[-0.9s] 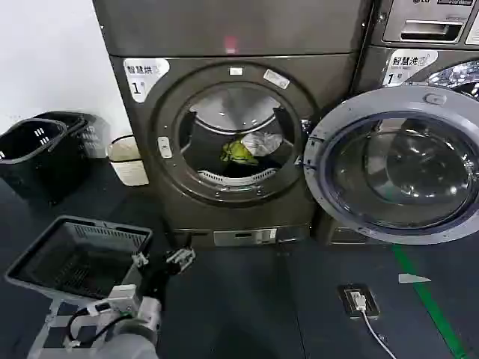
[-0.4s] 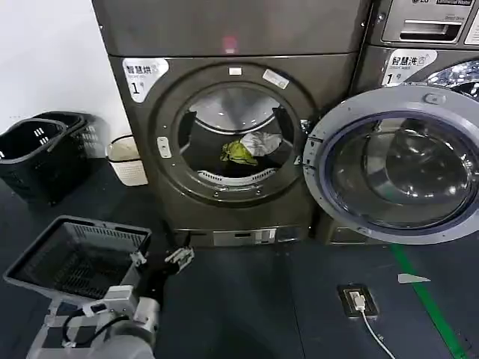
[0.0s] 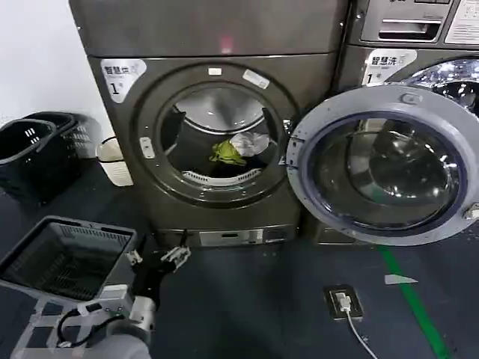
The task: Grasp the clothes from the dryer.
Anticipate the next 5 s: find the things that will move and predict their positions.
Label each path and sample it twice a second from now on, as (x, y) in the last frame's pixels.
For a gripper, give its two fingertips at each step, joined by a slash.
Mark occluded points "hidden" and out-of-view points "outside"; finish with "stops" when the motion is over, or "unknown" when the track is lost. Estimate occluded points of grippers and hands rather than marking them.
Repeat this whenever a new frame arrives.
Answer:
dark blue garment: (233, 170) (219, 170) (207, 170) (201, 170) (198, 174) (200, 179) (197, 188) (195, 197) (194, 207) (193, 212) (192, 212)
black two-finger gripper: (144, 235)/(186, 230) (141, 234)/(183, 230) (142, 234)/(183, 230) (143, 234)/(183, 229) (142, 231)/(182, 227) (135, 228)/(174, 223) (134, 228)/(173, 223) (133, 228)/(172, 223) (132, 227)/(171, 223) (131, 223)/(169, 220) (137, 202)/(173, 198)

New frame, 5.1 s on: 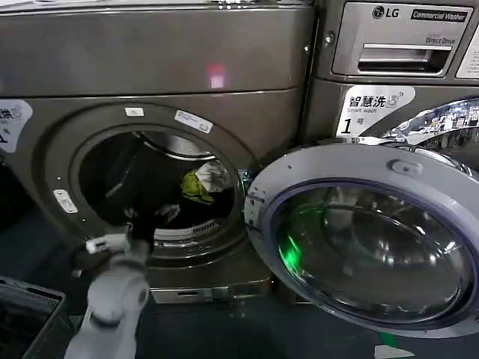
dark blue garment: (192, 212) (192, 212) (192, 212) (192, 212) (192, 212) (192, 212) (192, 212) (194, 210) (202, 200) (212, 185) (205, 182)
black two-finger gripper: (140, 196)/(174, 192) (164, 162)/(194, 159) (180, 151)/(204, 153) (188, 166)/(209, 177) (189, 185)/(199, 202) (187, 201)/(188, 217) (187, 207)/(188, 216) (190, 202)/(192, 207) (193, 183)/(196, 187) (195, 160)/(199, 162) (189, 160)/(193, 161)

